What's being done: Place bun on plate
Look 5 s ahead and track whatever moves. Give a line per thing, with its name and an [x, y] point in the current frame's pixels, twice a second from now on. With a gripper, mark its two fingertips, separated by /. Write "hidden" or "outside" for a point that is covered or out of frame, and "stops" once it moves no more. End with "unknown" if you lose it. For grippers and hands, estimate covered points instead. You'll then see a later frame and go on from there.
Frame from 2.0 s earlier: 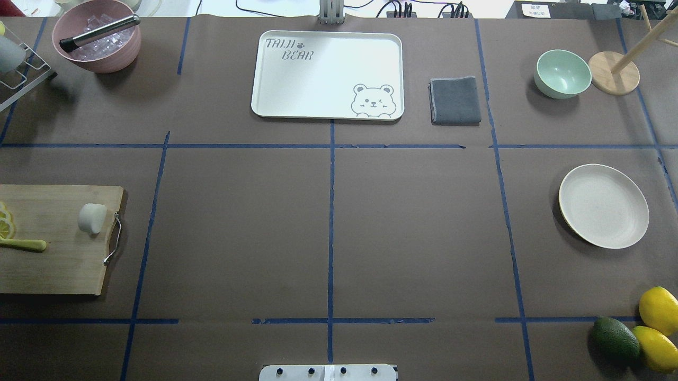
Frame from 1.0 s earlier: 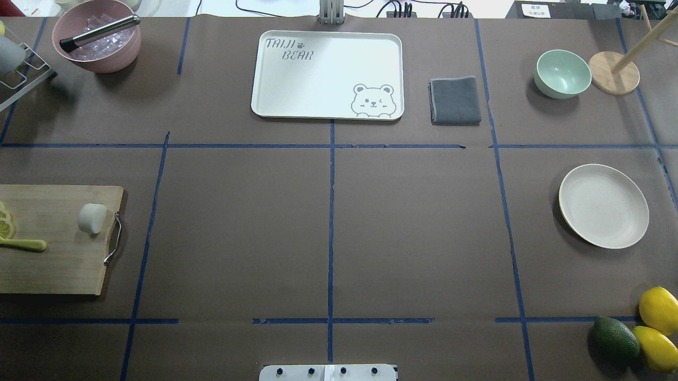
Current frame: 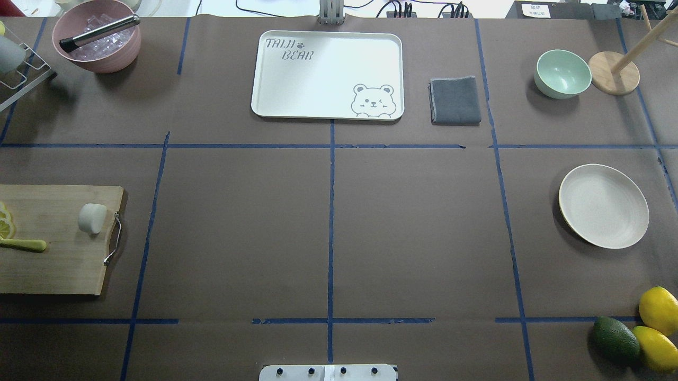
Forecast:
round white plate: [604, 206] [604, 206] [604, 206] [603, 206] [600, 206] [593, 203] [537, 151] [432, 142] [355, 167] [330, 189] [331, 192]
robot's right gripper: outside [649, 177]/outside [634, 195]/[668, 197] [632, 202]/[657, 204] [636, 204]/[639, 204] [633, 200]/[634, 200] [585, 156]/[586, 156] [467, 151]/[469, 152] [383, 181]/[385, 182] [373, 199]/[375, 200] [374, 202]/[378, 203]

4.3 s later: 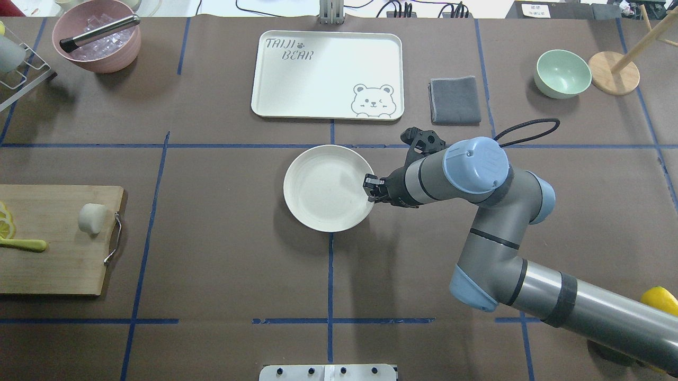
robot's left gripper: outside outside outside outside outside [16, 172]/[62, 168] [59, 191]/[102, 188] [66, 200]/[107, 198] [66, 214]/[106, 214] [65, 223]/[106, 223] [73, 223]/[104, 223]
robot's right gripper: [371, 197]/[373, 198] [376, 202]/[378, 202] [362, 197]/[385, 205] [362, 184]/[400, 198] [395, 163]/[436, 171] [468, 139]/[509, 140] [577, 127]/[617, 120] [639, 129]/outside [651, 133]/outside stops

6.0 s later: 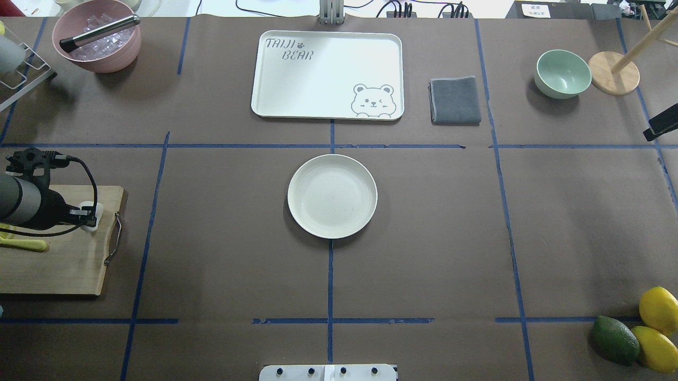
white bun: [91, 216] [110, 200] [131, 184] [193, 161] [245, 167] hidden hidden hidden hidden hidden [333, 198]
robot's left gripper: [85, 221]/[94, 221] [87, 214]/[95, 214] [126, 190]/[134, 189] [187, 161]/[195, 161] [246, 172]/[255, 172] [296, 193]/[304, 192] [330, 205]/[337, 204] [331, 202]/[338, 202] [327, 202]/[341, 201] [316, 196]/[348, 195] [265, 163]/[307, 166]
robot's right gripper: [650, 136]/outside [662, 136]/outside outside outside outside outside stops

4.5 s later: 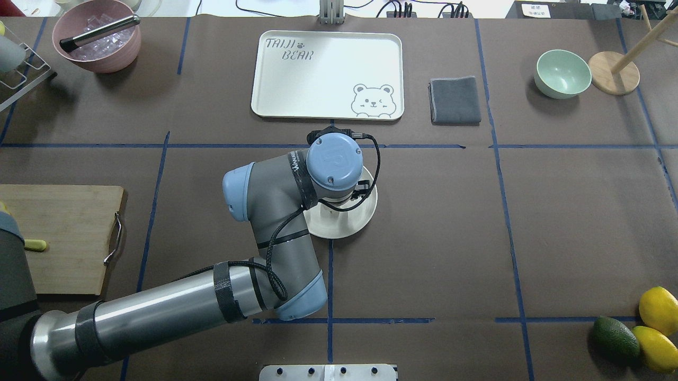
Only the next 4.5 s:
robot's left gripper: [317, 197]/[348, 196] [269, 165]/[311, 167] [151, 132]/[195, 140] [13, 100]/[56, 112] outside outside outside outside outside outside

